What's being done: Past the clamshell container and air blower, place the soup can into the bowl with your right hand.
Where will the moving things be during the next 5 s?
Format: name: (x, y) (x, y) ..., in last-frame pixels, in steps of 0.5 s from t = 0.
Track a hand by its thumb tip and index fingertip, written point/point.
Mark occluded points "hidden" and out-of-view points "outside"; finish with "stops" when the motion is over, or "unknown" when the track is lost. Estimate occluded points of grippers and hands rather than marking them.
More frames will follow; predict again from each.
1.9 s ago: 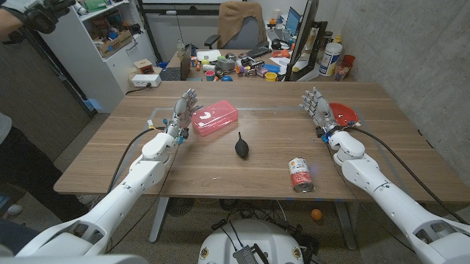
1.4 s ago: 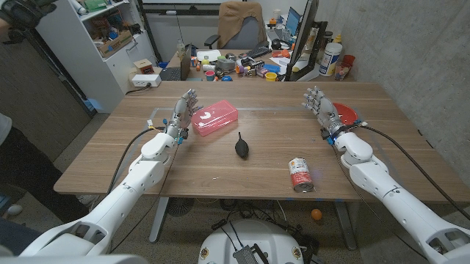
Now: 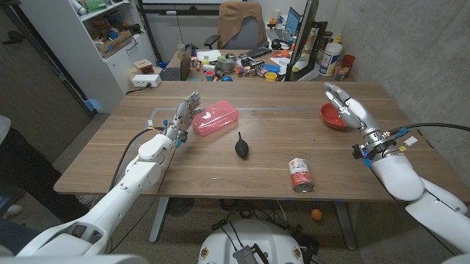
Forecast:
left robot hand: (205, 109)/(198, 94) (208, 109)/(202, 94) (211, 109)/(205, 94) (213, 109)/(207, 94) (213, 109)/(208, 94) (214, 109)/(209, 93) (214, 109)/(209, 93) (214, 108)/(210, 93) (216, 104)/(212, 88) (218, 97)/(216, 81) (220, 90)/(220, 74)
right robot hand: (330, 103)/(325, 84) (330, 109)/(333, 88) (329, 116)/(340, 91) (326, 122)/(343, 95) (319, 126)/(335, 100) (310, 131)/(326, 105) (298, 137)/(312, 111) (287, 143)/(299, 116) (282, 148)/(294, 122) (280, 151)/(292, 126) (278, 154)/(290, 131)

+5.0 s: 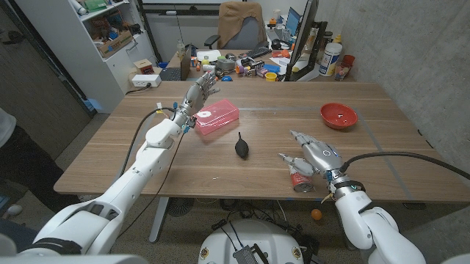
red and white soup can: (300, 175) (300, 175) (301, 175) (302, 174) (304, 173) (306, 171) (303, 166) (302, 155) (302, 144) (302, 133) (304, 122)
left robot hand: (220, 90)/(220, 74) (221, 88)/(220, 72) (221, 87)/(220, 71) (222, 87)/(220, 71) (221, 86)/(219, 71) (220, 86)/(218, 70) (219, 87)/(216, 70) (218, 87)/(214, 70) (217, 86)/(213, 70) stops
right robot hand: (278, 154)/(290, 131) (276, 160)/(289, 139) (280, 167)/(293, 146) (285, 174)/(299, 150) (291, 178)/(306, 151) (294, 180)/(309, 158) (289, 173)/(305, 154) (289, 162)/(306, 143) (289, 151)/(306, 132) (289, 139)/(307, 122) (290, 128)/(309, 110)
gloved human hand: outside outside outside (15, 52)/(20, 65) (10, 54)/(17, 66) (1, 65)/(6, 76) outside outside outside outside outside

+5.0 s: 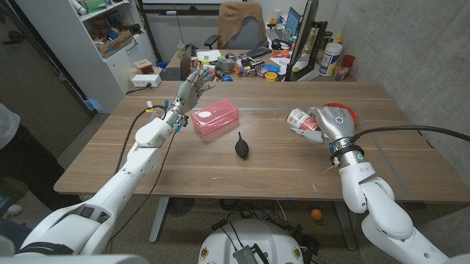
red and white soup can: (304, 122) (307, 111) (311, 102) (315, 94) (320, 90) (327, 88) (335, 89) (342, 92) (344, 98) (343, 105) (341, 109)
left robot hand: (214, 86)/(210, 70) (213, 86)/(208, 70) (212, 87)/(206, 71) (211, 87)/(205, 71) (210, 88)/(204, 71) (208, 88)/(203, 71) (206, 89)/(201, 71) stops
right robot hand: (290, 128)/(309, 110) (293, 118)/(313, 100) (297, 109)/(317, 91) (301, 101)/(321, 83) (307, 95)/(326, 79) (316, 93)/(333, 77) (326, 93)/(341, 78) (334, 96)/(348, 82) (338, 103)/(350, 89) (338, 111)/(349, 98) (336, 115)/(347, 102)
gloved human hand: outside outside (19, 10)/(30, 7) (30, 7)/(43, 10) (43, 6)/(55, 11) (58, 8)/(68, 14) (70, 13)/(79, 20) (82, 25)/(91, 33) (89, 34)/(95, 42) (91, 38)/(95, 48) (94, 41)/(99, 50)

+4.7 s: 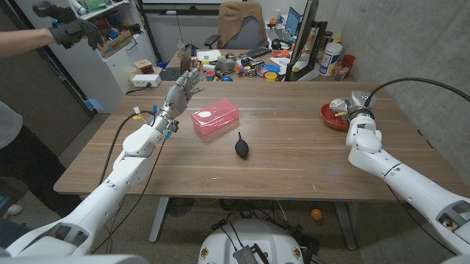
right robot hand: (337, 114)/(348, 100) (335, 116)/(346, 103) (333, 117)/(343, 102) (332, 113)/(341, 100) (331, 107)/(341, 96) (332, 97)/(343, 86) (333, 87)/(346, 77) (332, 81)/(345, 70) (330, 72)/(345, 60) (330, 65)/(346, 52) (330, 61)/(347, 47)
gloved human hand: (92, 40)/(95, 50) (96, 43)/(101, 51) (100, 46)/(109, 48) (103, 43)/(115, 39) (100, 34)/(112, 28) (74, 18)/(87, 15) (48, 3)/(62, 1) outside outside outside outside

